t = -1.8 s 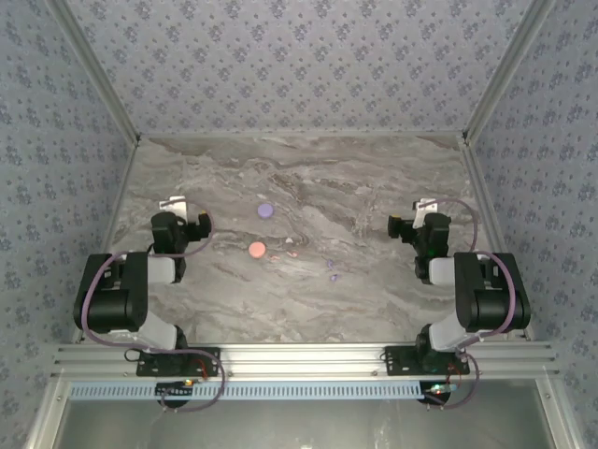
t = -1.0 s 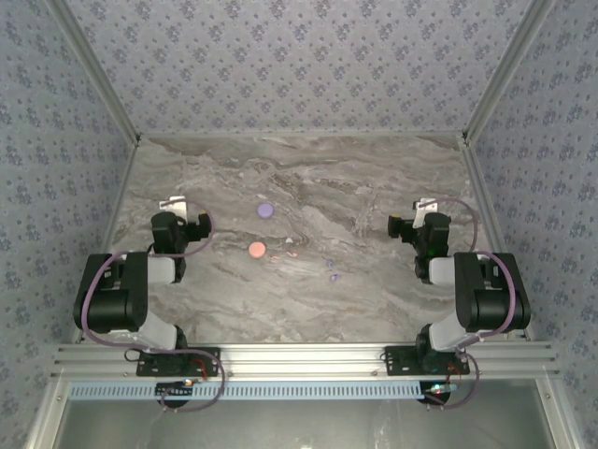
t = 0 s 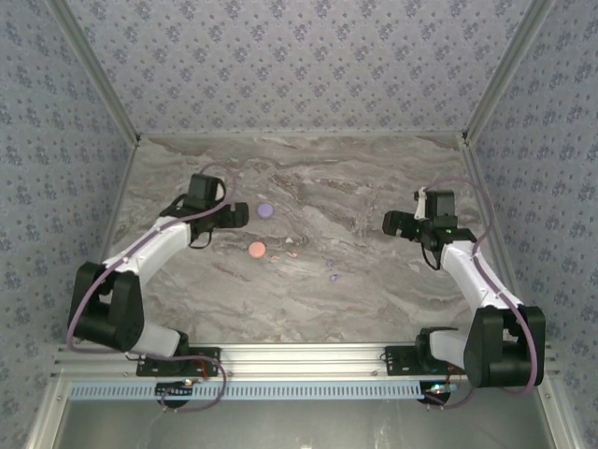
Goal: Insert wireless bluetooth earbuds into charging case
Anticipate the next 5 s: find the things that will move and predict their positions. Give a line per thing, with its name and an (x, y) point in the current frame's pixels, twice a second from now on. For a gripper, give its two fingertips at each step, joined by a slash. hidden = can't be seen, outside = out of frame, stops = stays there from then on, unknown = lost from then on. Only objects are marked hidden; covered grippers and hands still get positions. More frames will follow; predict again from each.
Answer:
purple round charging case: (265, 210) hidden hidden hidden hidden hidden (303, 212) stops
robot's left gripper: (210, 213)/(242, 211) (246, 208)/(273, 210) (258, 211)/(277, 212) (266, 209)/(279, 211) (294, 212)/(307, 217) (299, 213)/(317, 223) (288, 212)/(305, 222) (272, 216)/(290, 224) (276, 212)/(279, 212) (286, 223)/(286, 223) (294, 215)/(294, 215)
robot's right gripper: (391, 216)/(423, 222) (387, 221)/(418, 226) (388, 225)/(420, 230) (388, 226)/(420, 231) (388, 227)/(419, 232) (386, 228)/(418, 234) (378, 229)/(409, 233) (346, 217)/(375, 217) (325, 201)/(330, 201) (313, 201)/(316, 201) (310, 204)/(313, 204)

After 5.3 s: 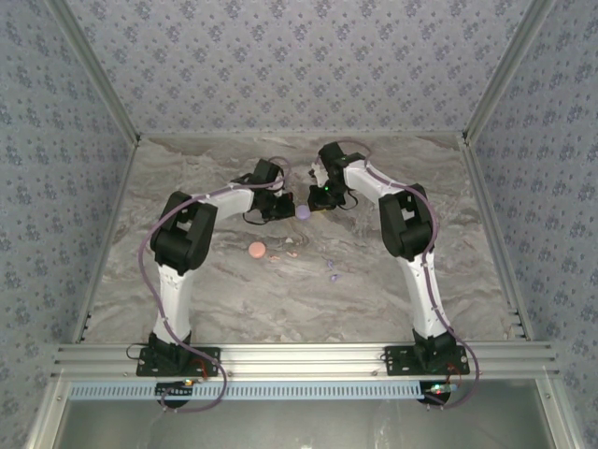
purple round charging case: (303, 212) (303, 212) (303, 212) (302, 212) (302, 212) (302, 213) (303, 214) (303, 214) (303, 213) (301, 215) (294, 204)
robot's left gripper: (295, 214)/(295, 214) (293, 212)/(294, 212) (276, 214)/(284, 211) (283, 212)/(292, 208) (287, 213)/(296, 208) (293, 212)/(301, 208) (296, 212)/(304, 208) (298, 214)/(305, 210) (301, 211)/(308, 206) (301, 211)/(305, 209) (290, 196)/(293, 194)
robot's right gripper: (311, 206)/(314, 206) (315, 208)/(320, 208) (311, 205)/(319, 206) (308, 200)/(314, 202) (307, 205)/(313, 207) (308, 205)/(313, 207) (308, 205)/(313, 207) (308, 205)/(312, 207) (308, 206)/(311, 207) (310, 209)/(315, 210) (324, 190)/(333, 192)

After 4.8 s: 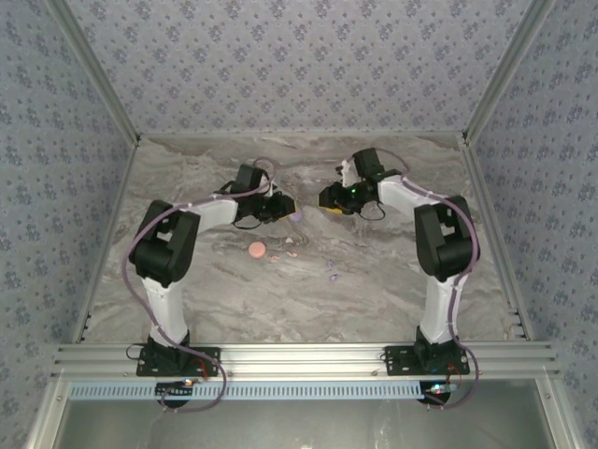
purple round charging case: (295, 213) (292, 189) (297, 184) (299, 187) (301, 188) (301, 189) (300, 188) (300, 187) (300, 187) (300, 187) (303, 192)
robot's left gripper: (294, 211)/(297, 209) (292, 186)/(294, 185) (296, 180)/(298, 181) (300, 182)/(301, 183) (301, 183)/(302, 185) (299, 183)/(303, 186) (298, 185)/(304, 189) (299, 187)/(305, 191) (300, 189)/(304, 191) (302, 191)/(304, 192) (305, 197)/(307, 200)
robot's right gripper: (318, 201)/(327, 203) (322, 180)/(331, 180) (309, 183)/(316, 180) (305, 180)/(310, 177) (303, 181)/(305, 178) (305, 181)/(306, 180) (305, 180)/(306, 178) (305, 179)/(306, 178) (305, 178)/(307, 177) (306, 180)/(312, 175) (316, 184)/(327, 177)

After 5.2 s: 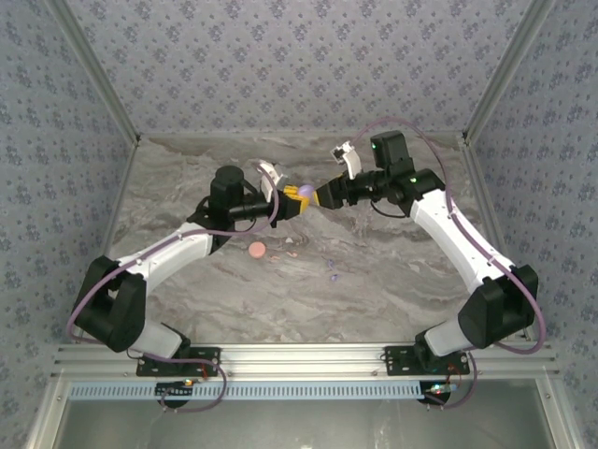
purple round charging case: (306, 195) (308, 197) (310, 198) (311, 199) (306, 201) (302, 204) (298, 209) stops
robot's left gripper: (306, 195)/(308, 198) (309, 197)/(311, 201) (309, 201)/(311, 205) (311, 203)/(313, 208) (307, 199)/(308, 203) (304, 207)/(306, 210) (297, 213)/(299, 217) (293, 217)/(296, 221) stops
robot's right gripper: (313, 190)/(324, 183) (314, 193)/(326, 185) (316, 190)/(329, 183) (320, 185)/(334, 178) (347, 203)/(363, 200) (332, 249)/(343, 246) (326, 256)/(334, 254) (326, 257)/(332, 255) (336, 248)/(340, 247) (338, 232)/(343, 230) (337, 234)/(344, 232)

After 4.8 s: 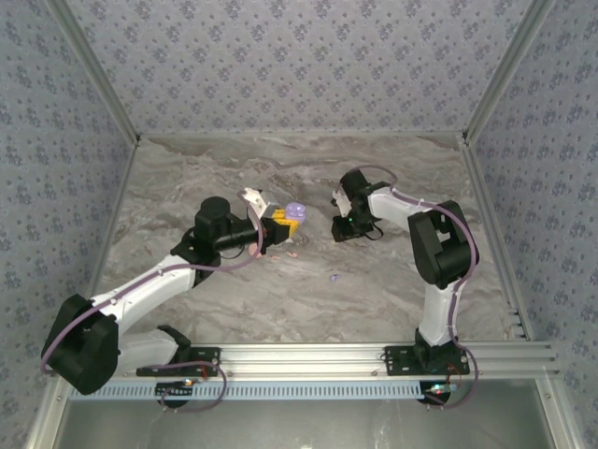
purple round charging case: (295, 213) (295, 213) (295, 212) (295, 212) (295, 212) (295, 210) (295, 208) (295, 206) (297, 203) (301, 200) (305, 196)
purple earbud: hidden hidden hidden hidden hidden hidden hidden (338, 215) (329, 204) (320, 192) (316, 186)
robot's left gripper: (294, 217)/(296, 221) (294, 217)/(296, 221) (294, 217)/(296, 221) (294, 217)/(296, 221) (294, 216)/(296, 220) (297, 217)/(300, 220) (296, 213)/(299, 216) (296, 210)/(299, 213) (297, 208)/(300, 211) (302, 207)/(305, 209) (307, 200)/(310, 202)
robot's right gripper: (337, 234)/(344, 232) (336, 235)/(343, 233) (337, 235)/(343, 233) (337, 236)/(343, 233) (339, 234)/(343, 233) (347, 235)/(350, 235) (343, 220)/(346, 220) (339, 206)/(342, 206) (331, 187)/(335, 187) (316, 175)/(320, 175) (315, 170)/(318, 169)

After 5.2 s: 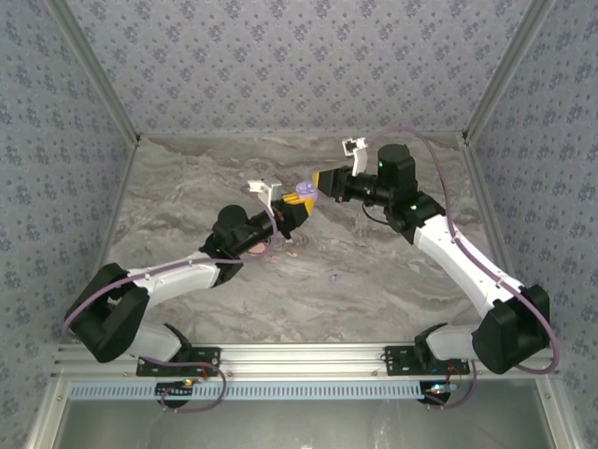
purple round charging case: (306, 192) (307, 191) (308, 193) (308, 193) (307, 193) (305, 194) (297, 197) (294, 200) stops
purple earbud: (315, 187) (313, 188) (312, 190) (312, 191) (311, 193) (310, 194) (303, 196) stops
robot's left gripper: (309, 197)/(312, 199) (309, 195)/(312, 197) (311, 196)/(314, 198) (310, 196)/(313, 198) (309, 195)/(312, 197) (309, 201)/(312, 203) (300, 204)/(303, 206) (294, 205)/(298, 208) stops
robot's right gripper: (314, 171)/(318, 169) (312, 171)/(316, 170) (311, 173)/(315, 172) (310, 175)/(314, 174) (309, 180)/(315, 177) (318, 182)/(331, 178) (340, 200)/(357, 198) (337, 261)/(353, 261) (332, 278)/(337, 278) (331, 278)/(334, 278) (329, 275)/(332, 275)

